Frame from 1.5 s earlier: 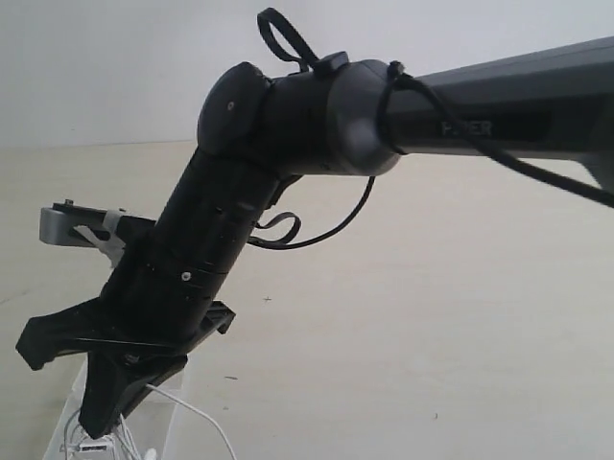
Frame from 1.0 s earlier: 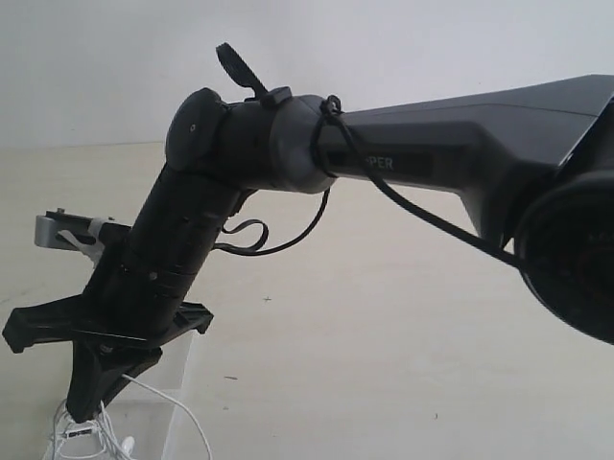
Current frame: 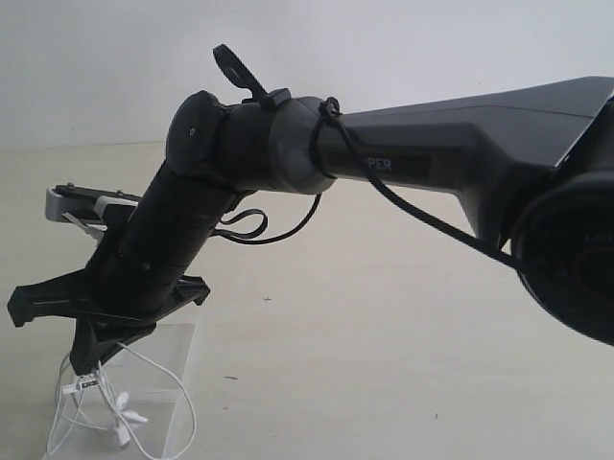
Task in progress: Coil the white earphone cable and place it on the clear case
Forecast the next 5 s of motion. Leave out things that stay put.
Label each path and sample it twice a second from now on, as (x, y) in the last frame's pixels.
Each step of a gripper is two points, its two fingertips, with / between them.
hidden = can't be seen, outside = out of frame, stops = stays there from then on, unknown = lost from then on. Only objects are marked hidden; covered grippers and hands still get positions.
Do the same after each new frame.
white earphone cable: (113, 404) (123, 397) (132, 390) (139, 383) (144, 377) (146, 376) (146, 376) (146, 376) (145, 374) (141, 371) (139, 368)
robot's right gripper: (79, 365)/(80, 365) (68, 360)/(89, 357) (36, 371)/(112, 359) (87, 367)/(159, 327) (94, 303)/(162, 261) (220, 314)/(274, 278) (210, 357)/(260, 330) (227, 355)/(247, 344) (234, 327)/(236, 326) (201, 323)/(203, 322) (182, 291)/(183, 291)

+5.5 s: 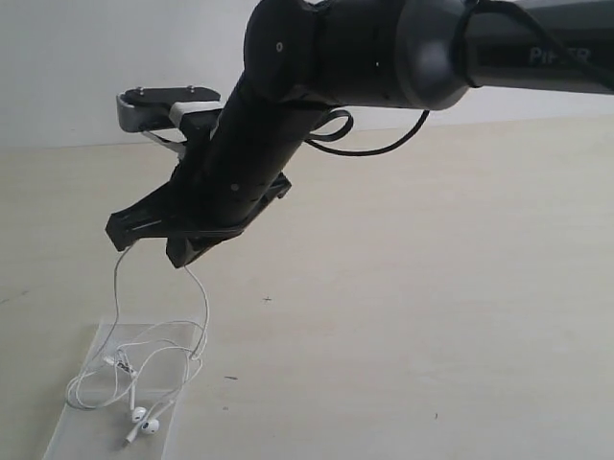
white earphone cable: (140, 364) (135, 362) (131, 382) (131, 396) (132, 393) (134, 391) stops
robot's right gripper: (177, 258)/(178, 257) (124, 250)/(125, 249) (69, 333)/(71, 332) (96, 390)/(98, 389) (69, 402)/(121, 375) (38, 405)/(125, 363) (54, 262)/(104, 238) (326, 45)/(327, 45) outside outside outside

